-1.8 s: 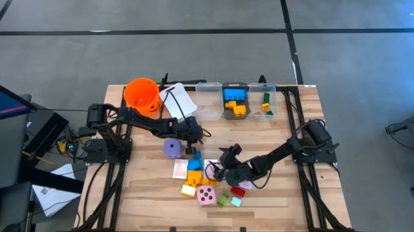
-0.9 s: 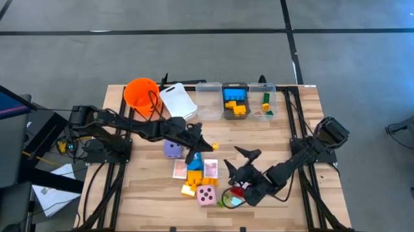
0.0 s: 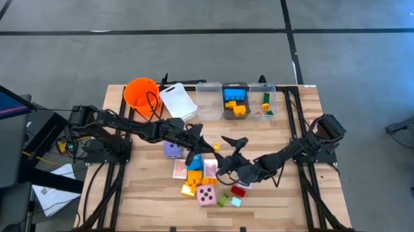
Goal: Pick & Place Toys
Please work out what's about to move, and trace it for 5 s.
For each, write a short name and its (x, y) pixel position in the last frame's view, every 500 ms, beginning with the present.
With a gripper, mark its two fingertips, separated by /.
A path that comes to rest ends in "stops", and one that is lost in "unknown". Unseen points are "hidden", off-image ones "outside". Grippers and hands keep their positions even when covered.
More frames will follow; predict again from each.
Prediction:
small yellow brick: (216, 147) (216, 148) (216, 148) (216, 147) (220, 144) (226, 138) hidden hidden (262, 160) stops
robot's left gripper: (215, 151)/(215, 151) (214, 152)/(214, 152) (214, 152)/(214, 152) (214, 150)/(214, 151) (210, 138)/(209, 139) (185, 118)/(186, 119) (187, 119)/(187, 120) (195, 129)/(196, 130) (200, 137)/(200, 138) (206, 133)/(207, 134) (210, 130)/(210, 131)
robot's right gripper: (213, 150)/(222, 137) (209, 151)/(216, 138) (210, 149)/(215, 140) (211, 148)/(214, 142) (213, 146)/(217, 141) (226, 133)/(231, 128) (261, 106)/(266, 105) (249, 120)/(255, 117) (252, 149)/(261, 144) (255, 162)/(265, 156) (259, 166)/(269, 162)

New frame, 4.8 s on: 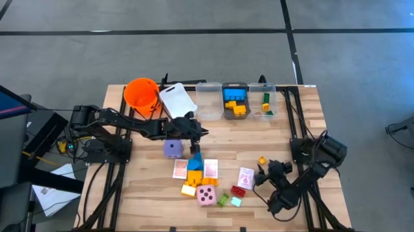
small yellow brick: (262, 160) (262, 160) (261, 159) (260, 157) (260, 131) hidden hidden (261, 109) stops
robot's left gripper: (208, 131)/(209, 132) (210, 130)/(210, 131) (210, 130)/(210, 131) (208, 131)/(209, 132) (206, 132)/(207, 133) (205, 133)/(205, 134) (200, 135)/(201, 137) (200, 136)/(200, 137) (201, 142)/(201, 143) (190, 143)/(190, 150) (187, 155)/(183, 170)
robot's right gripper: (258, 164)/(269, 160) (257, 165)/(267, 162) (254, 161)/(265, 158) (256, 157)/(261, 155) (253, 132)/(258, 130) (271, 97)/(278, 96) (263, 94)/(276, 92) (242, 145)/(248, 134) (226, 158)/(232, 145) (227, 161)/(233, 149) (211, 170)/(216, 158)

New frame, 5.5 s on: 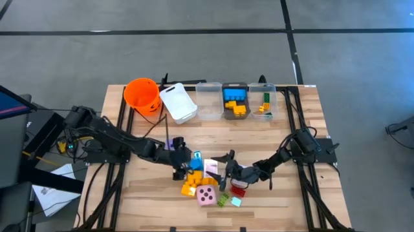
long blue brick: (198, 159) (199, 160) (200, 160) (215, 162) (227, 153) stops
chunky yellow block: (194, 177) (195, 177) (196, 177) (197, 177) (196, 177) (196, 177) (198, 178) (203, 174) (210, 167) stops
narrow yellow block: (210, 182) (210, 182) (210, 182) (212, 181) (213, 181) (213, 181) (214, 182) (216, 183) (219, 185) stops
purple die: (172, 149) (172, 148) (172, 148) (170, 148) (170, 148) (170, 148) (170, 147) (167, 147) (161, 147) stops
pink card deck: (211, 169) (211, 169) (211, 169) (221, 171) (226, 171) stops
patterned card box: (241, 175) (241, 175) (241, 175) (241, 175) (250, 179) stops
robot's left gripper: (192, 152)/(193, 167) (194, 156)/(196, 170) (194, 158)/(196, 170) (196, 162)/(197, 165) (197, 151)/(198, 152) (194, 152)/(194, 161) (196, 157)/(194, 172) (196, 155)/(196, 169) (192, 153)/(193, 167) (197, 153)/(198, 167) (198, 152)/(199, 165)

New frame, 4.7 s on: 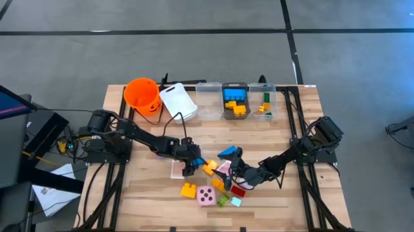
chunky blue block: (197, 161) (197, 159) (199, 155) (205, 120) (216, 98) (230, 95) (230, 103) (230, 110) stops
robot's left gripper: (197, 153)/(198, 167) (198, 152)/(199, 163) (199, 147)/(201, 158) (201, 119)/(204, 129) (220, 92)/(225, 99) (230, 84)/(237, 96) (223, 114)/(221, 127) (199, 150)/(196, 168) (187, 155)/(186, 172) (197, 142)/(200, 157) (209, 150)/(213, 164)
robot's right gripper: (212, 169)/(218, 156) (212, 169)/(218, 156) (212, 165)/(218, 152) (227, 148)/(232, 134) (230, 141)/(236, 126) (228, 135)/(235, 121) (231, 151)/(236, 135) (231, 153)/(235, 137) (230, 154)/(235, 138) (229, 150)/(233, 135) (228, 150)/(233, 135)

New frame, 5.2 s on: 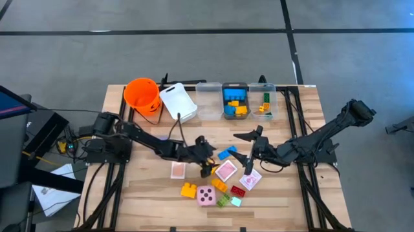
chunky yellow block: (210, 167) (205, 168) (200, 169) (195, 169) stops
robot's left gripper: (217, 149)/(220, 164) (221, 146)/(225, 159) (216, 147)/(221, 160) (216, 145)/(221, 156) (218, 147)/(221, 156) (221, 150)/(222, 153) (222, 153)/(222, 161) (224, 148)/(223, 160) (226, 148)/(223, 160) (227, 150)/(225, 162) (226, 154)/(225, 159)

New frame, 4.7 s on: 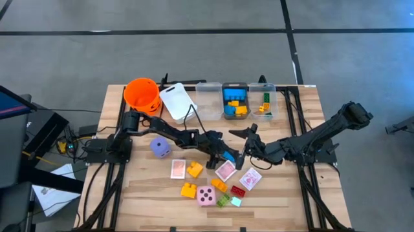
long blue brick: (228, 157) (217, 153) (206, 149) (198, 146) (204, 150) (210, 153) (212, 154) stops
robot's left gripper: (226, 152)/(224, 161) (223, 152)/(222, 157) (199, 146)/(199, 151) (189, 148)/(189, 151) (194, 155)/(193, 158) (204, 155)/(203, 158) (207, 157)/(206, 161) (207, 156)/(206, 159) (208, 151)/(207, 155) (209, 150)/(208, 153) (209, 148)/(208, 151)
robot's right gripper: (222, 145)/(229, 131) (223, 148)/(229, 134) (225, 156)/(230, 141) (228, 166)/(231, 149) (222, 163)/(226, 147) (220, 166)/(222, 149) (220, 166)/(222, 149) (219, 164)/(220, 151) (219, 163)/(220, 154) (219, 159)/(219, 156) (219, 158)/(219, 155)

